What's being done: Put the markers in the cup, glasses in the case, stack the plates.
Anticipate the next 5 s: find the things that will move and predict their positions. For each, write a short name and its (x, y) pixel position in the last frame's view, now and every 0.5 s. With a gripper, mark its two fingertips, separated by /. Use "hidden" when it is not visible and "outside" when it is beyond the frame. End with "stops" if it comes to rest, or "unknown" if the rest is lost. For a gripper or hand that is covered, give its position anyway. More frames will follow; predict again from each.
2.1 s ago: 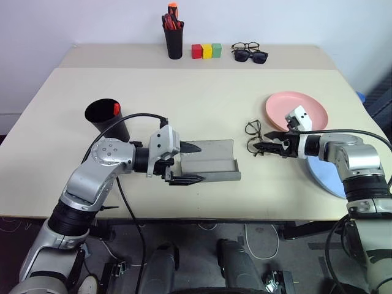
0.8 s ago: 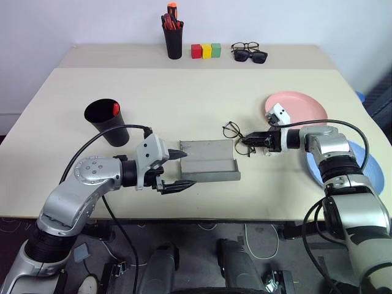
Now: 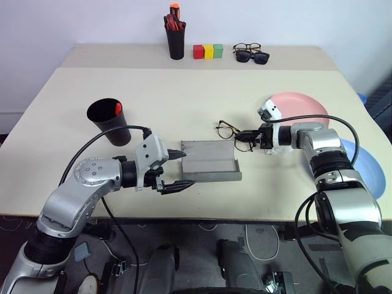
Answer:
round-framed eyeglasses: (235, 135) (227, 141) (216, 148) (205, 155) (214, 160) (219, 165) (219, 165) (218, 165) hidden hidden hidden
gray glasses case: (209, 162) (209, 162) (209, 162) (209, 162) (213, 162) (216, 163) (216, 163) (216, 163) (218, 170) (221, 181) (220, 185)
blue plate: (346, 169) (346, 169) (346, 169) (346, 169) (349, 171) stops
left gripper: (187, 154)/(196, 181) (180, 159)/(187, 186) (170, 164)/(175, 193) (160, 170)/(164, 200) (161, 151)/(169, 179) (170, 121)/(181, 143) (187, 127)/(194, 141) (204, 134)/(206, 138) (213, 137)/(213, 140) (225, 135)/(225, 138) (237, 134)/(235, 151)
right gripper: (235, 135)/(234, 138) (228, 141)/(227, 144) (218, 148)/(217, 152) (208, 156)/(207, 160) (228, 150)/(222, 165) (254, 149)/(244, 175) (277, 157)/(261, 184) (299, 165)/(278, 193) (307, 165)/(284, 190) (316, 164)/(291, 182) (324, 168)/(302, 179)

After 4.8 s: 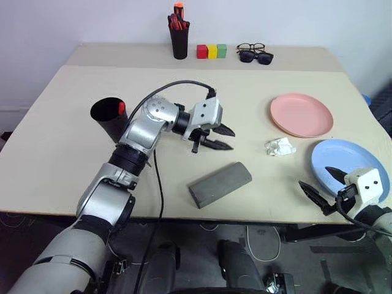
blue plate: (350, 172) (350, 171) (350, 169) (353, 149) (356, 96) (324, 101) (303, 114) (296, 111) stops
crumpled white tissue: (281, 147) (281, 147) (281, 147) (281, 147) (281, 147) (281, 147) (281, 147) (274, 145) (275, 146) (278, 144) (287, 121)
left gripper: (235, 135)/(233, 149) (240, 133)/(237, 155) (245, 130)/(241, 162) (242, 131)/(240, 162) (239, 130)/(240, 160) (233, 128)/(237, 159) (227, 129)/(233, 159) (219, 138)/(224, 166) (205, 138)/(212, 166) (204, 136)/(213, 164) (202, 135)/(212, 162)
right gripper: (325, 167)/(298, 181) (323, 169)/(307, 177) (322, 171)/(315, 173) (325, 151)/(318, 154) (329, 103)/(322, 108) (312, 105)/(299, 115) (309, 113)/(287, 129) (292, 140)/(274, 152) (278, 140)/(264, 147) (283, 135)/(273, 140) (292, 109)/(284, 112)

